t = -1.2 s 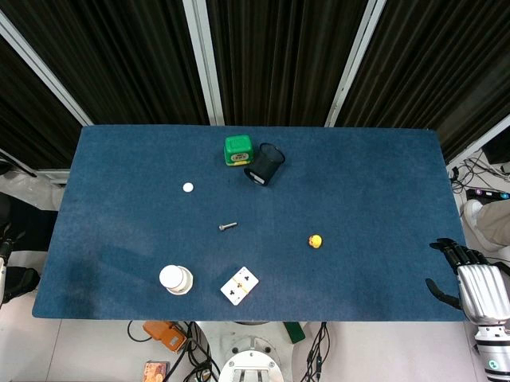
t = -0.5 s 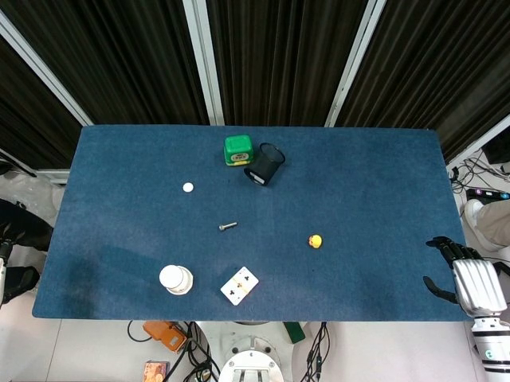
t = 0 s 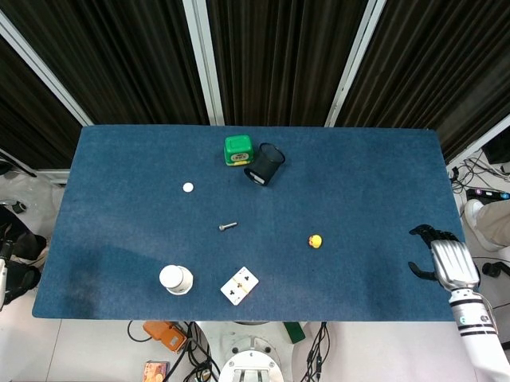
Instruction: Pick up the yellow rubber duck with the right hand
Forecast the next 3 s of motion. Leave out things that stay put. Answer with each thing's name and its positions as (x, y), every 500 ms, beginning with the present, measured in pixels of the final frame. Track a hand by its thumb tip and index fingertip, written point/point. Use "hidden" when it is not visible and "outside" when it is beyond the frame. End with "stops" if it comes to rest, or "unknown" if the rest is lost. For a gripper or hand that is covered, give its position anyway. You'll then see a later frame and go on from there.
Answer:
yellow rubber duck: (315, 241) (315, 241) (315, 241) (315, 241) (315, 241) (315, 234) (327, 216)
right robot hand: (410, 263)/(410, 232) (370, 251)/(367, 220) (338, 250)/(332, 221) (325, 251)/(320, 229) (318, 250)/(315, 233) (316, 242)/(316, 227) (327, 225)/(328, 208)

